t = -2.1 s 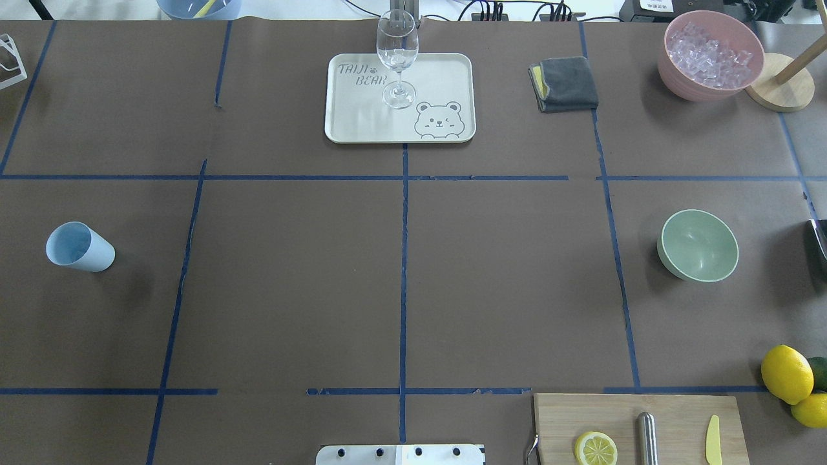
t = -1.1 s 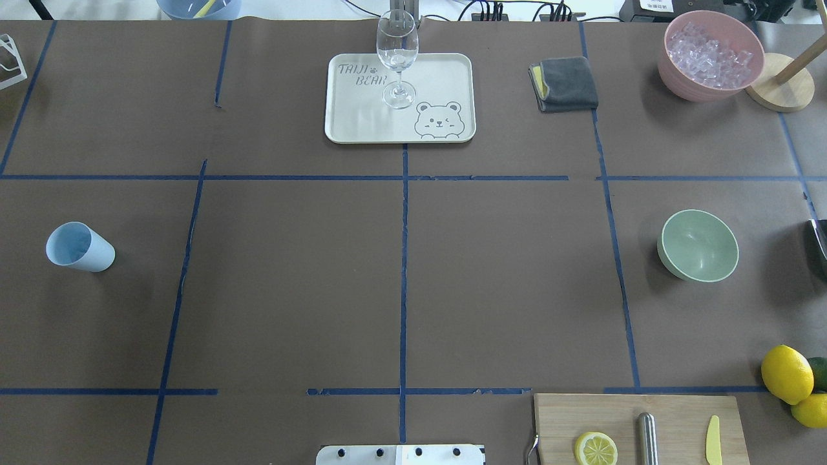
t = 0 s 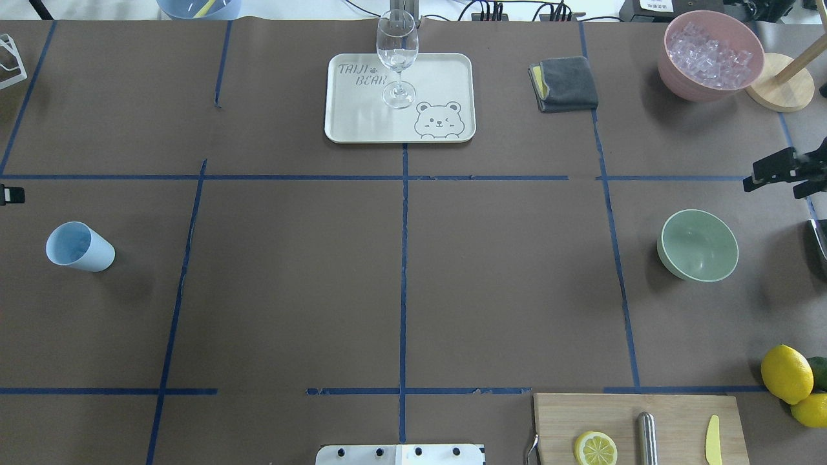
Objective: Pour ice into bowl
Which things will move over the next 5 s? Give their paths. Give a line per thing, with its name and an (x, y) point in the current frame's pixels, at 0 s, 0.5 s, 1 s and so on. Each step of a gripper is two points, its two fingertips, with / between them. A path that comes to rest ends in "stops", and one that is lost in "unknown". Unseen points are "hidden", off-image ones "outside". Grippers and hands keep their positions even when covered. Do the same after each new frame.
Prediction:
green bowl: (698, 245) (698, 245) (698, 245) (697, 247) (686, 245) (660, 235) (557, 208) (434, 216) (350, 220) (316, 217) (284, 219)
robot's left gripper: outside/(16, 194) outside/(45, 221) outside/(36, 228) outside/(34, 229) outside/(29, 233) outside/(54, 256) (32, 292)/(86, 283) (37, 308)/(92, 297) (30, 306)/(83, 294) (28, 289)/(76, 279) (47, 280)/(96, 274)
robot's right gripper: (748, 184)/(795, 190) (721, 234)/(765, 238) (709, 251)/(752, 253) (715, 255)/(733, 256) (714, 257)/(717, 257) (678, 241)/(680, 242) (590, 221)/(592, 222) (465, 232)/(468, 234) (387, 239)/(390, 241) (347, 235)/(349, 237) (322, 237)/(324, 238)

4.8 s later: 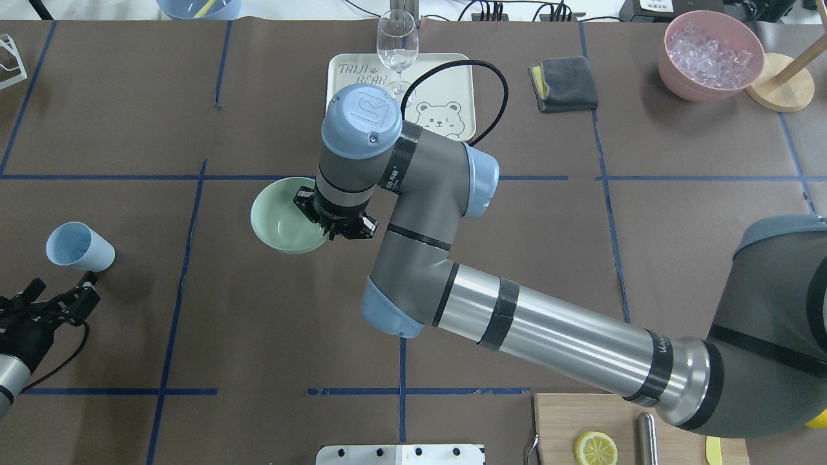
light blue cup: (80, 247) (80, 247) (80, 247) (80, 247) (80, 246) (78, 245) (78, 236) (79, 219) (80, 202) (106, 186) (150, 174)
green bowl: (291, 214) (269, 230) (270, 233) (274, 234) stops
clear ice cubes: hidden hidden hidden hidden hidden hidden hidden hidden hidden (111, 192) (153, 178)
robot's left gripper: (43, 282)/(91, 275) (56, 280)/(105, 275) (63, 280)/(113, 277) (57, 279)/(107, 275) (45, 269)/(96, 264) (64, 263)/(113, 257) (60, 244)/(109, 240) (71, 235)/(117, 232) (76, 202)/(113, 204) (99, 181)/(137, 186) (142, 165)/(181, 175)
robot's right gripper: (329, 234)/(332, 235) (305, 248)/(307, 249) (304, 244)/(312, 247) (292, 231)/(326, 245) (285, 225)/(330, 246) (285, 222)/(331, 243) (303, 213)/(349, 233) (338, 204)/(384, 223) (366, 200)/(412, 218) (410, 206)/(457, 221) (454, 215)/(502, 228)

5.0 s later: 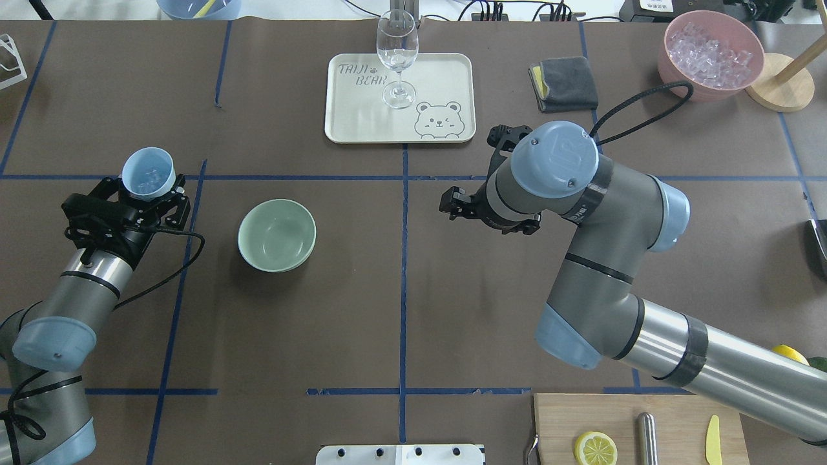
light blue cup: (150, 174) (163, 173) (186, 181) (208, 189) (221, 197) (219, 202) (214, 203) (217, 203) (219, 203) (222, 203) (232, 207)
clear ice cubes: (152, 178) (164, 177) (185, 183) (206, 191) (218, 196) hidden (257, 217) (280, 238) stops
robot's left gripper: (141, 166)/(180, 175) (152, 160)/(191, 174) (168, 166)/(205, 184) (195, 173)/(227, 194) (203, 171)/(227, 196) (210, 173)/(223, 199) (208, 173)/(212, 198) (215, 174)/(215, 199) (216, 174)/(216, 199) (216, 173)/(224, 199) (214, 181)/(238, 205)
robot's right gripper: (452, 215)/(500, 228) (478, 225)/(526, 235) (478, 228)/(527, 237) (478, 231)/(527, 240) (477, 233)/(525, 242) (476, 233)/(524, 243) (473, 232)/(521, 242) stops

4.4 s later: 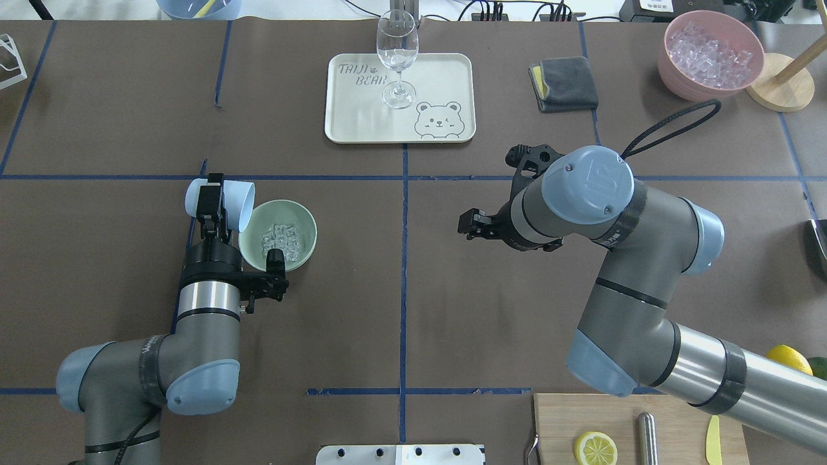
light blue cup: (221, 203) (231, 207) (241, 210) (247, 213) (243, 211) (191, 215) (121, 223) (73, 229) (69, 229) (65, 225) (62, 226)
robot's left gripper: (216, 173)/(222, 198) (213, 179)/(235, 203) (222, 192)/(256, 212) (226, 197)/(266, 211) (222, 198)/(264, 207) (172, 207)/(214, 212) (98, 218)/(137, 223) (69, 224)/(107, 228) (69, 221)/(105, 225) (62, 219)/(99, 223) (61, 222)/(97, 226)
robot's right gripper: (470, 235)/(519, 245) (468, 234)/(517, 244) (467, 234)/(516, 244) (466, 235)/(515, 245) (457, 239)/(506, 251) (437, 247)/(486, 258) (395, 251)/(444, 264) (360, 249)/(410, 262) (335, 246)/(384, 261) (310, 240)/(359, 255) (296, 234)/(345, 249)

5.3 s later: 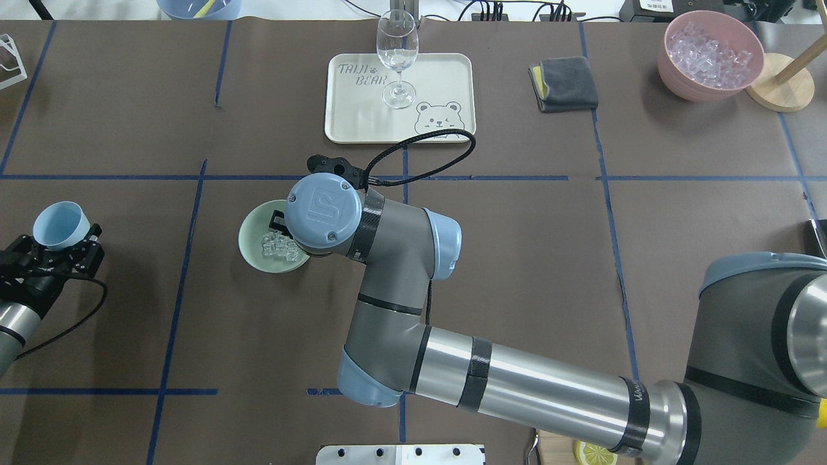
light blue cup: (62, 227) (61, 227) (61, 228) (63, 229) (63, 231) (62, 232) (59, 236) (59, 240) stops
robot's left gripper: (61, 222)/(98, 227) (60, 223)/(98, 228) (53, 222)/(98, 227) (49, 222)/(99, 229) (45, 223)/(95, 230) (44, 223)/(95, 230) (36, 229)/(86, 236) (37, 233)/(85, 241) stops

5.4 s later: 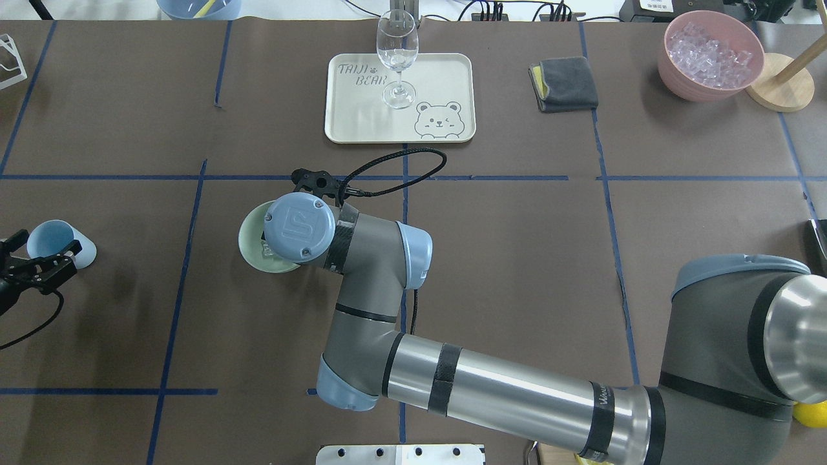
green bowl: (277, 235) (265, 237) (259, 232) (261, 225) (280, 218) (402, 207) (485, 205) (583, 216) (681, 228) (715, 233) (718, 235)
clear ice cubes: (280, 242) (268, 250) (264, 245) (266, 238) (284, 231) (402, 222) (480, 220) (573, 230) (666, 240) (700, 243) (703, 244)
robot's left gripper: (29, 234)/(78, 243) (22, 226)/(72, 236) (11, 211)/(62, 222) outside/(46, 204) outside/(26, 181) outside/(1, 177) outside outside outside outside outside
robot's right gripper: (295, 243)/(320, 250) (302, 247)/(305, 248) (296, 241)/(299, 242) (294, 230)/(297, 231) (343, 222)/(346, 222) (446, 209)/(449, 209) (557, 204)/(560, 204) (660, 214)/(662, 213) (728, 229)/(730, 229) (738, 230)/(747, 230) (749, 207)/(789, 208)

